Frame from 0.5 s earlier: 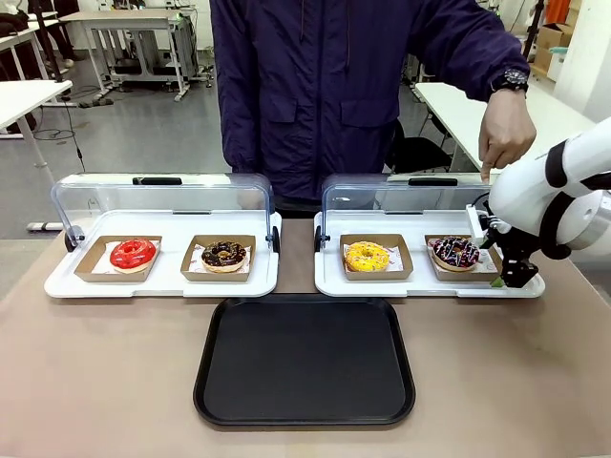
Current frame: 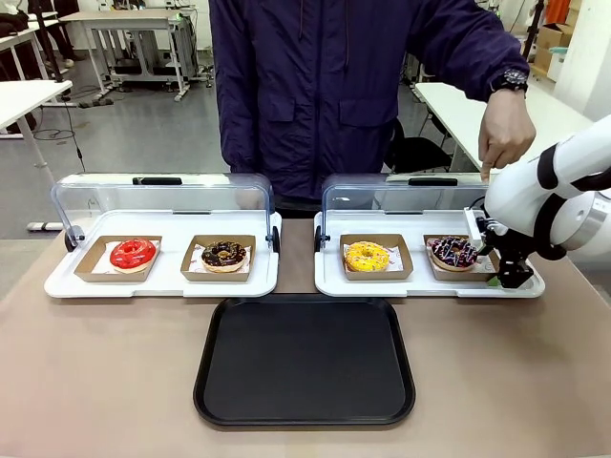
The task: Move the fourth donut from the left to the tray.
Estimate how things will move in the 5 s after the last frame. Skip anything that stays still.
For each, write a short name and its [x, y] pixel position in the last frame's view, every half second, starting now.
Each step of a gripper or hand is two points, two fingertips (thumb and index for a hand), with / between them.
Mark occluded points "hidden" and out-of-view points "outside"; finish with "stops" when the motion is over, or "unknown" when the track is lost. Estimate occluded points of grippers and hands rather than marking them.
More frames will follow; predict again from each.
chocolate donut with white stripes and sprinkles in a paper box: [462, 258] [460, 254] [458, 251] [457, 246] [453, 230] [428, 234] [390, 256] [388, 249] [336, 272] [317, 300] [302, 327]
human hand on the right: [482, 159]/[485, 180] [477, 155]/[482, 176] [472, 151]/[479, 172] [389, 181]/[395, 191] [376, 198]/[382, 207] [376, 199]/[382, 208] [378, 200]/[385, 209] [378, 200]/[385, 209] outside outside [373, 199]/[380, 208]
robot's right gripper: [484, 266]/[487, 277] [485, 270]/[487, 274] [488, 274]/[488, 274] [488, 273]/[488, 273] [486, 250]/[486, 251] [462, 268]/[462, 269] [427, 284]/[427, 285] [425, 279]/[425, 280] [368, 304]/[368, 305] [340, 335]/[340, 336] [335, 360]/[335, 361]

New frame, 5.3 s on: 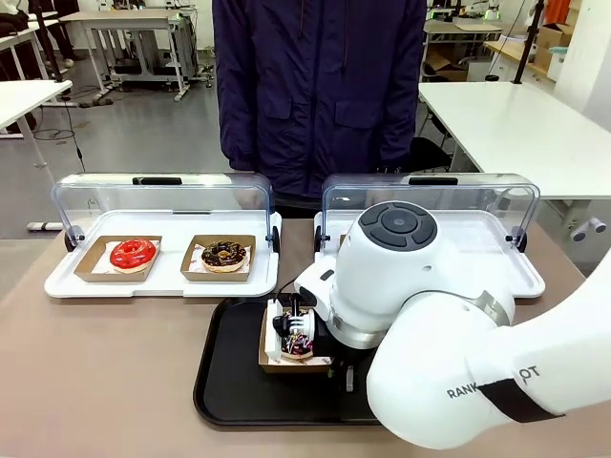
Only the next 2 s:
robot's right gripper: [333, 373]/[333, 374] [333, 370]/[334, 388] [336, 361]/[337, 389] [340, 326]/[341, 379] [341, 316]/[342, 372]

